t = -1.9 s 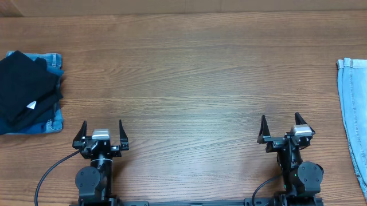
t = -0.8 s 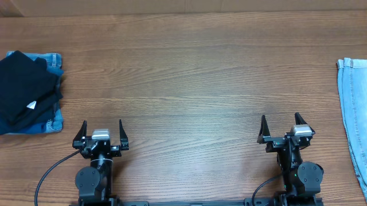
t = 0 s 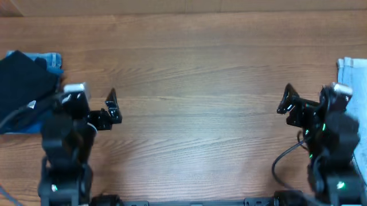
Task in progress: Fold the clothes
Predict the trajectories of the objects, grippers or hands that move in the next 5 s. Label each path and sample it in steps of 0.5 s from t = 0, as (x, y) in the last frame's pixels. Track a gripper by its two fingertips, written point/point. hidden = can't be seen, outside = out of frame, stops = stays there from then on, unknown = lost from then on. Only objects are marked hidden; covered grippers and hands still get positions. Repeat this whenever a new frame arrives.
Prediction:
light blue denim shorts: (357, 114) (357, 114) (357, 114) (334, 86) (328, 79) (327, 79) (319, 79) (278, 79) (238, 80) (221, 80) (221, 80)
robot's left gripper: (79, 94)/(114, 91) (89, 88)/(123, 87) (88, 89)/(122, 88) (88, 87)/(122, 86) (87, 85)/(121, 84) (90, 85)/(123, 84) (90, 85)/(123, 83) (90, 84)/(123, 83) (146, 77)/(167, 77) (148, 82)/(168, 78) (155, 84)/(165, 82)
robot's right gripper: (285, 88)/(319, 96) outside outside (299, 87)/(307, 108) (314, 89)/(335, 104) (270, 100)/(297, 106) (259, 94)/(260, 94) (178, 79)/(200, 75) (271, 69)/(300, 80) stops

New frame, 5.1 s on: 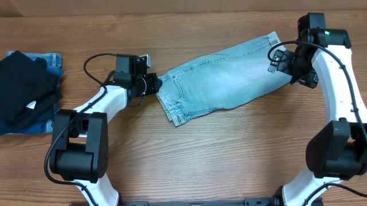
light blue denim shorts: (221, 80) (188, 74) (187, 75) (186, 75) (188, 76) (192, 82) (193, 92) (193, 100) (184, 92) (147, 57) (146, 55)
robot's left gripper: (159, 83)/(161, 83) (122, 65)/(122, 65) (120, 66)/(121, 65) (121, 69)/(126, 67) (122, 69)/(125, 68) (128, 83)/(129, 83) (117, 137)/(138, 125) (99, 99)/(121, 85) (123, 88)/(123, 87) (92, 33)/(109, 24) (75, 70)/(99, 62)
robot's right gripper: (271, 72)/(300, 83) (271, 72)/(300, 83) (240, 44)/(264, 41) (231, 46)/(249, 43) (233, 49)/(233, 49) (260, 72)/(266, 72) (260, 86)/(281, 87) (258, 74)/(281, 75) (259, 75)/(281, 76) (254, 66)/(277, 67) (220, 72)/(238, 74)

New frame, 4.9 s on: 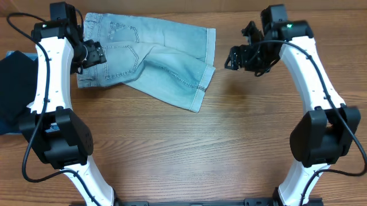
light blue denim shorts: (146, 55) (146, 55) (146, 55) (169, 54) (169, 54) (169, 54) (170, 55) (170, 75) (172, 82) (178, 79) (184, 73)
robot's left gripper: (78, 70)/(102, 61) (82, 82)/(106, 74) (82, 83)/(106, 75) (83, 86)/(106, 79) (113, 87)/(132, 78) (111, 93)/(130, 85) (126, 90)/(126, 90) (105, 97)/(109, 94) (115, 99)/(121, 96) (116, 99)/(122, 96) (110, 98)/(110, 97)
robot's right gripper: (224, 68)/(243, 70) (195, 81)/(210, 81) (196, 80)/(210, 80) (243, 55)/(243, 55) (240, 60)/(240, 60) (242, 61)/(242, 61) (242, 61)/(242, 61) (256, 92)/(263, 92) (245, 79)/(256, 80) (229, 85)/(239, 86) (252, 74)/(252, 74)

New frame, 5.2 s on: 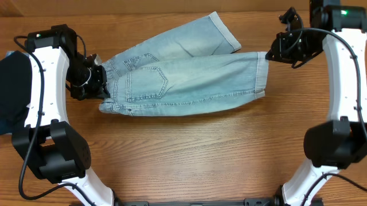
light blue denim shorts: (186, 71) (191, 73) (198, 78) (205, 82) (205, 82) (204, 82) (198, 81) (186, 82) (182, 82) (178, 82) (177, 83)
robot's left gripper: (108, 97)/(109, 97) (126, 89)/(126, 89) (137, 96)/(155, 96) (141, 110)/(154, 104) (139, 116)/(152, 109) (148, 111)/(150, 110) (120, 85)/(121, 85) (108, 77)/(110, 76) (102, 76)/(105, 74) (113, 97)/(121, 95) (125, 122)/(134, 122)
robot's right gripper: (266, 59)/(266, 59) (272, 62)/(272, 62) (286, 66)/(286, 66) (287, 66)/(287, 66) (287, 66)/(287, 66) (287, 66)/(287, 66) (285, 66)/(285, 66) (261, 40)/(261, 40) (242, 23)/(242, 23) (242, 31)/(242, 31) (246, 41)/(246, 41)

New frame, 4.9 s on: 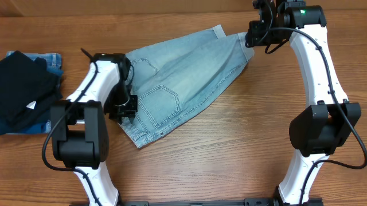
light blue denim shorts: (177, 82) (178, 84) (178, 84) (178, 84) (179, 85) (179, 85) (181, 86) (184, 91) (186, 93) (186, 93) (194, 92)
robot's left gripper: (122, 123)/(132, 122) (131, 116)/(141, 116) (133, 112)/(142, 112) (122, 95)/(138, 91) (125, 94)/(140, 89) (125, 94)/(140, 89) (124, 95)/(140, 91) (124, 96)/(140, 92) (121, 95)/(139, 92) (121, 98)/(138, 94) (121, 98)/(138, 95)
robot's right gripper: (246, 39)/(246, 39) (260, 51)/(261, 51) (277, 75)/(284, 76) (249, 64)/(262, 64) (234, 103)/(244, 103) (237, 90)/(247, 89) (233, 76)/(247, 75) (242, 122)/(255, 123) (230, 82)/(251, 82) (234, 59)/(256, 57) (236, 67)/(237, 67)

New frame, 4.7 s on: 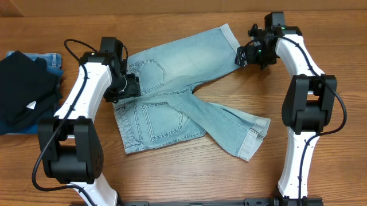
light blue denim shorts: (186, 93) (200, 90) (225, 87) (231, 86) (231, 86) (232, 87) (208, 88) stops
robot's left gripper: (121, 98)/(138, 94) (121, 98)/(138, 95) (122, 96)/(139, 93) (154, 99)/(170, 99) (159, 111)/(175, 108) (169, 109)/(170, 109) (136, 103)/(137, 103) (136, 106)/(137, 106) (135, 116)/(141, 112) (146, 119)/(153, 116) (143, 113)/(151, 110)
robot's right gripper: (234, 62)/(256, 61) (243, 67)/(243, 67) (284, 75)/(298, 82) (294, 70)/(311, 78) (294, 70)/(311, 79) (293, 74)/(310, 82) (284, 76)/(302, 84) (253, 89)/(253, 89) (249, 74)/(249, 74) (245, 58)/(257, 60) (304, 65)/(329, 82)

